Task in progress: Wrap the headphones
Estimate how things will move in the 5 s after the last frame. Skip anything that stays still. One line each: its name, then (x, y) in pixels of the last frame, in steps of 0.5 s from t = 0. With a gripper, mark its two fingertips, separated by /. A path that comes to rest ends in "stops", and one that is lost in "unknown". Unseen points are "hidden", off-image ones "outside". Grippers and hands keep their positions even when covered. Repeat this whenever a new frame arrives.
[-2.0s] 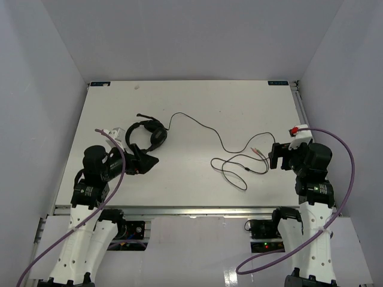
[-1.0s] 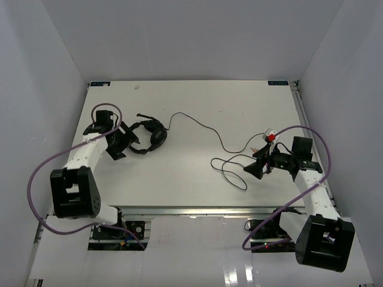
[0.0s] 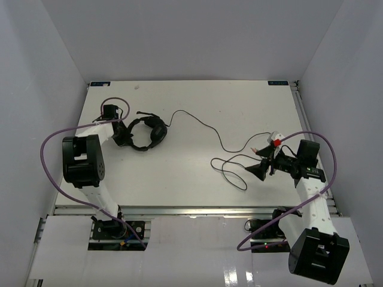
black headphones: (150, 131) (189, 139) (197, 151) (193, 148) (184, 139) (181, 140) (199, 153) (208, 182) (211, 186) (215, 184) (216, 179)
black headphone cable with plugs: (233, 154) (239, 158) (241, 164) (240, 164) (239, 164) (239, 161) (241, 157) (239, 157) (237, 156) (232, 158) (233, 160)
robot's left gripper: (132, 143)/(132, 143) (165, 143)/(165, 143) (175, 159)/(176, 159) (174, 155)/(174, 155) (166, 143)/(167, 143) (160, 145)/(161, 145) (172, 155)/(173, 155) (185, 174)/(186, 174) (190, 177)/(191, 177) (193, 175)/(194, 176) (194, 170)/(195, 171)
robot's right gripper: (246, 167)/(255, 153) (251, 157)/(258, 135) (220, 155)/(222, 133) (203, 153)/(203, 134) (205, 155)/(205, 153) (218, 152)/(218, 151) (250, 109)/(250, 108) (219, 101)/(219, 101) (215, 94)/(215, 93) (207, 106)/(207, 106) (210, 116)/(210, 115)

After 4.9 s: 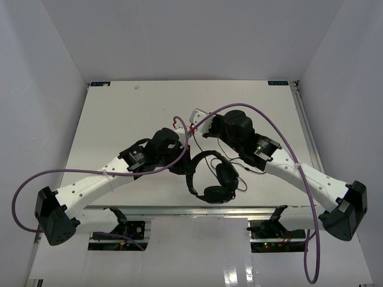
black headphones: (217, 179) (212, 173) (214, 161) (217, 146) (229, 117) (230, 100) (223, 86) (211, 78) (191, 70) (190, 80) (199, 105)
black headphone cable with plugs: (232, 160) (236, 160) (237, 162) (240, 163) (238, 161) (235, 160) (231, 153) (225, 148) (221, 149) (221, 151) (224, 155)
robot's left gripper: (194, 171)/(195, 171) (188, 165)/(189, 166) (190, 153)/(191, 153) (191, 140)/(192, 140) (203, 118)/(203, 118) (204, 108)/(205, 108) (199, 101)/(200, 101) (183, 95)/(184, 94) (163, 88)/(163, 88) (154, 94)/(154, 93) (172, 126)/(172, 126)
robot's right gripper: (209, 116)/(209, 115) (227, 108)/(228, 108) (226, 125)/(226, 124) (223, 130)/(223, 130) (215, 138)/(216, 136) (213, 159)/(213, 151) (215, 173)/(214, 166) (218, 184)/(217, 182) (219, 178)/(219, 177) (225, 168)/(224, 168) (221, 127)/(221, 127)

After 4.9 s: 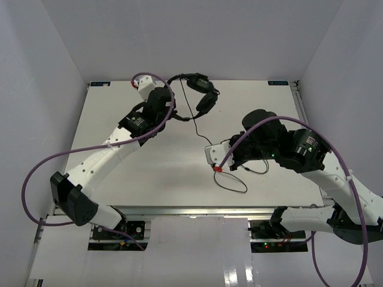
black headphones: (196, 94) (208, 132) (216, 159) (218, 166) (218, 167) (218, 166) (219, 162) (223, 147) (230, 125) (231, 103) (215, 75)
black headphone cable with plugs: (223, 154) (227, 160) (230, 163) (229, 163) (231, 164) (232, 164) (232, 163) (231, 160) (229, 154) (226, 145) (216, 131)
robot's left gripper: (167, 107)/(168, 107) (180, 143)/(181, 143) (191, 157)/(192, 157) (195, 162)/(195, 162) (194, 161)/(195, 161) (194, 160)/(194, 160) (195, 157)/(196, 158) (195, 141)/(196, 141) (199, 124)/(200, 124) (203, 104)/(204, 104) (184, 82)/(185, 82)
robot's right gripper: (219, 149)/(219, 148) (220, 115)/(220, 115) (219, 109)/(219, 108) (214, 113)/(214, 113) (225, 119)/(225, 119) (228, 122)/(228, 122) (226, 126)/(226, 126) (213, 134)/(213, 131) (206, 145)/(206, 140) (204, 159)/(203, 155) (202, 176)/(202, 175)

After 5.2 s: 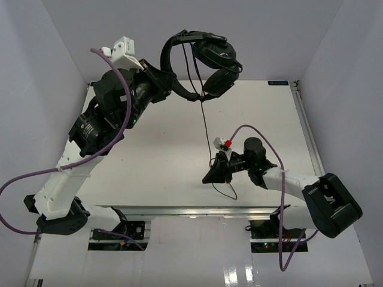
black headphones: (207, 62) (179, 57) (171, 73) (188, 106) (202, 151) (205, 163) (205, 156) (208, 143) (214, 126) (218, 98) (198, 62)
black headphone cable with plugs: (210, 126) (198, 128) (193, 123) (195, 134) (213, 154) (218, 155) (219, 150) (223, 145) (223, 140) (221, 129) (205, 105)
robot's left gripper: (173, 74)/(174, 74) (144, 74)/(145, 74) (139, 89)/(140, 89) (159, 117)/(159, 117) (178, 147)/(178, 147) (180, 154)/(181, 154) (180, 146)/(181, 146) (178, 137)/(179, 137) (186, 123)/(187, 123) (189, 100)/(189, 100) (174, 77)/(174, 77)
robot's right gripper: (202, 181)/(202, 181) (209, 173)/(209, 173) (210, 164)/(210, 164) (202, 140)/(202, 140) (205, 105)/(205, 105) (216, 94)/(216, 94) (226, 107)/(226, 107) (228, 104)/(228, 104) (213, 121)/(213, 121) (199, 135)/(199, 134) (189, 163)/(189, 162)

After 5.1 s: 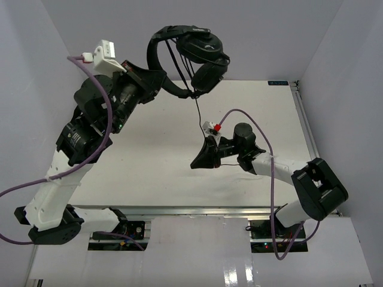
black headphones: (194, 57) (154, 38) (156, 59) (172, 111) (188, 143) (195, 163) (202, 153) (214, 128) (227, 102) (235, 82) (231, 70)
black headphone cable with plugs: (202, 102) (178, 99) (171, 105) (192, 134) (192, 141) (196, 151) (199, 143) (207, 133) (216, 116) (221, 103) (220, 91)
robot's left gripper: (163, 72)/(164, 71) (124, 65)/(125, 64) (122, 79)/(123, 78) (142, 124)/(143, 124) (162, 147)/(163, 147) (172, 156)/(172, 156) (171, 146)/(172, 146) (185, 115)/(186, 115) (201, 88)/(202, 88) (204, 76)/(205, 76) (199, 67)/(200, 67)
robot's right gripper: (190, 166)/(190, 165) (197, 173)/(197, 173) (211, 159)/(211, 158) (214, 130)/(214, 130) (204, 102)/(204, 101) (212, 89)/(212, 89) (226, 99)/(227, 99) (211, 131)/(211, 131) (208, 144)/(208, 143) (211, 154)/(210, 148) (210, 153)/(210, 152)

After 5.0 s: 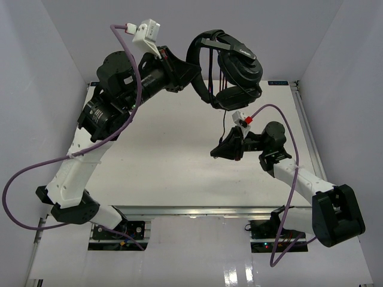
black headphones: (230, 69) (209, 59) (204, 69) (219, 116) (224, 152) (222, 157) (217, 157) (213, 160) (208, 168) (205, 171) (203, 172)
black headphone cable with plugs: (220, 90) (203, 84) (203, 92) (219, 112) (219, 138) (216, 144) (213, 146) (208, 154) (203, 162) (200, 164) (198, 165)
robot's left gripper: (199, 67)/(200, 67) (175, 69)/(175, 68) (169, 77)/(169, 77) (190, 120)/(191, 120) (199, 142)/(200, 142) (194, 142)/(194, 143) (189, 145)/(189, 145) (188, 146)/(189, 146) (184, 157)/(184, 158) (181, 161)/(182, 161) (174, 162)/(175, 162)
robot's right gripper: (210, 153)/(210, 152) (209, 158)/(209, 157) (217, 143)/(217, 143) (225, 109)/(225, 109) (231, 101)/(231, 100) (232, 108)/(232, 108) (234, 123)/(234, 123) (225, 135)/(225, 134) (218, 151)/(218, 149) (217, 159)/(219, 152) (233, 151)/(239, 139)

